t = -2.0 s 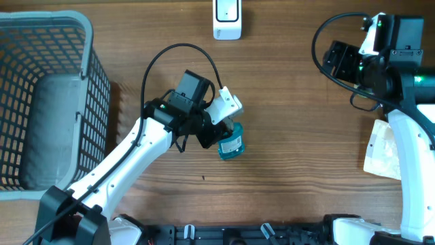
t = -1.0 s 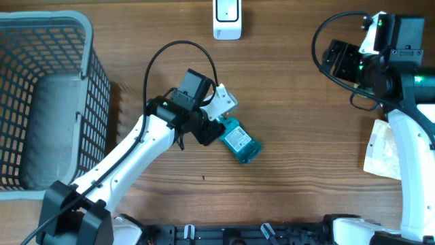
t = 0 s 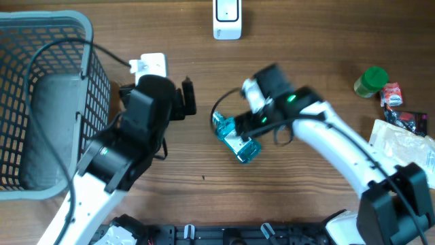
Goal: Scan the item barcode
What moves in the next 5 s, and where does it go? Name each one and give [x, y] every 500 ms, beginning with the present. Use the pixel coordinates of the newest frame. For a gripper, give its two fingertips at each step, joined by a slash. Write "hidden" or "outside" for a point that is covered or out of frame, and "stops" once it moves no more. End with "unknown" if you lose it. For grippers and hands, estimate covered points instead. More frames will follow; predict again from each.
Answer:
teal mouthwash bottle: [237, 139] [237, 139] [237, 139] [236, 135] [235, 130] [236, 126] [235, 120] [231, 107] [235, 106] [245, 111] [240, 135]
robot's left gripper: [142, 83]/[184, 80] [122, 95]/[165, 89] [121, 98]/[165, 91] [117, 101]/[161, 93] [118, 102]/[161, 94] [129, 99]/[170, 92] [133, 99]/[173, 91] [133, 100]/[173, 91] [140, 108]/[176, 95] [140, 119]/[173, 100] [140, 120]/[172, 101]
robot's right gripper: [236, 134]/[263, 120] [233, 155]/[262, 143] [229, 152]/[258, 141] [233, 153]/[255, 146] [230, 150]/[252, 142] [227, 134]/[251, 127] [226, 124]/[250, 118] [224, 109]/[249, 103] [235, 91]/[257, 99] [250, 95]/[261, 116] [253, 104]/[262, 127]

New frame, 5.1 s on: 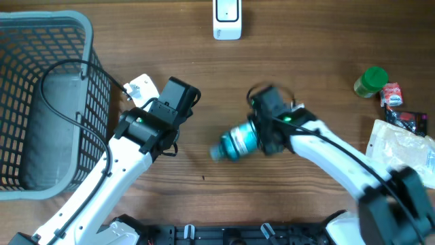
teal mouthwash bottle: [237, 142] [248, 163] [250, 160] [250, 160] [250, 160] [250, 160] [250, 160] [247, 161] [233, 149] [217, 131] [209, 119]
robot's left gripper: [140, 120]/[172, 101] [140, 121]/[172, 101] [134, 120]/[166, 100] [132, 120]/[164, 100] [130, 124]/[162, 102] [130, 124]/[162, 103] [114, 131]/[144, 108] [110, 134]/[141, 110] [109, 134]/[140, 111] [107, 135]/[137, 112] [105, 140]/[136, 117]
robot's right gripper: [256, 125]/[267, 147] [258, 136]/[277, 161] [263, 116]/[289, 139] [242, 65]/[280, 48] [265, 117]/[295, 135] [251, 141]/[274, 168] [229, 156]/[254, 177] [227, 163]/[244, 178] [222, 162]/[237, 176] [201, 118]/[212, 138] [194, 110]/[201, 135]

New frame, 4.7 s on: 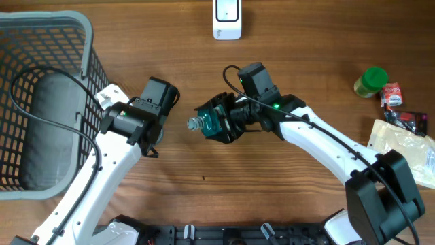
teal mouthwash bottle: [211, 121] [207, 117] [211, 107] [209, 114] [208, 108] [206, 103] stops
robot's left gripper: [106, 137]/[137, 114] [106, 142]/[137, 119] [106, 150]/[137, 126] [106, 153]/[136, 129] [106, 153]/[136, 129] [106, 152]/[136, 128] [108, 150]/[137, 125] [112, 147]/[142, 122] [117, 144]/[148, 120] [94, 154]/[126, 125] [89, 157]/[120, 127]
robot's right gripper: [197, 112]/[206, 134] [195, 105]/[201, 130] [199, 94]/[203, 119] [196, 96]/[203, 125] [193, 87]/[201, 120] [190, 84]/[198, 114] [195, 89]/[207, 120] [234, 91]/[262, 101] [236, 74]/[269, 76] [207, 73]/[240, 69] [190, 84]/[221, 78]

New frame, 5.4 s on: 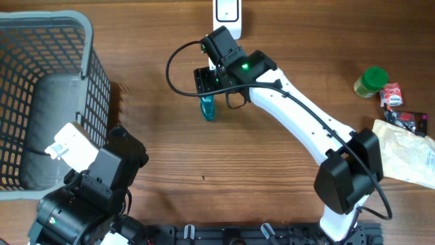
teal mouthwash bottle: [206, 101] [206, 101] [207, 100] [212, 104] [217, 108] stops
robot's left gripper: [88, 158]/[120, 128] [86, 160]/[118, 129] [85, 161]/[117, 131] [85, 161]/[117, 131] [85, 161]/[117, 131] [85, 160]/[117, 130] [86, 159]/[118, 129] [89, 157]/[122, 128] [89, 157]/[123, 128] [92, 156]/[124, 126] [97, 152]/[130, 124]
robot's right gripper: [197, 84]/[219, 80] [197, 93]/[209, 89] [203, 88]/[212, 85] [206, 99]/[213, 92] [211, 106]/[214, 96] [210, 105]/[213, 93] [207, 112]/[209, 78] [201, 98]/[210, 64] [209, 50]/[250, 50] [209, 70]/[233, 99] [205, 75]/[228, 102]

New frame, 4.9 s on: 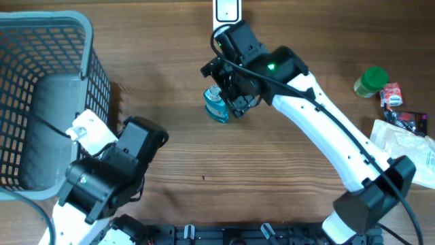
teal mouthwash bottle: [216, 105] [216, 105] [216, 105] [216, 105] [216, 105] [216, 105] [216, 105] [216, 106] [217, 105] [220, 93] [222, 83]
robot's left gripper: [95, 154]/[128, 125] [104, 146]/[137, 119] [105, 145]/[137, 119] [105, 146]/[137, 119] [105, 146]/[137, 119] [105, 146]/[137, 119] [104, 146]/[137, 119] [104, 147]/[136, 120] [104, 147]/[136, 120] [103, 147]/[136, 121] [113, 151]/[145, 125]
robot's right gripper: [205, 75]/[226, 103] [204, 88]/[230, 108] [206, 85]/[233, 104] [205, 87]/[231, 105] [201, 91]/[228, 108] [201, 91]/[228, 108] [201, 96]/[227, 111] [204, 98]/[224, 111] [203, 101]/[223, 113] [209, 82]/[229, 99] [218, 69]/[235, 92]

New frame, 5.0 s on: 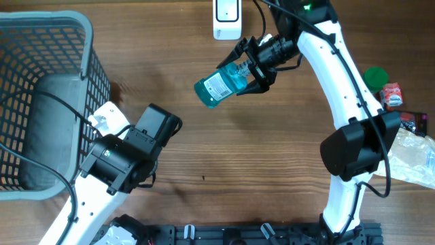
teal mouthwash bottle: [223, 83] [219, 67] [222, 36] hidden hidden [217, 2] [218, 5] [220, 9] [222, 11] [224, 11] [232, 8]
robot's right gripper: [219, 69]/[235, 92] [215, 68]/[231, 91] [216, 36]/[234, 49] outside outside [218, 13]/outside [225, 19]/[232, 1] [225, 24]/[231, 2] [226, 27]/[232, 6] [227, 26]/[234, 5] [235, 22]/[243, 2]

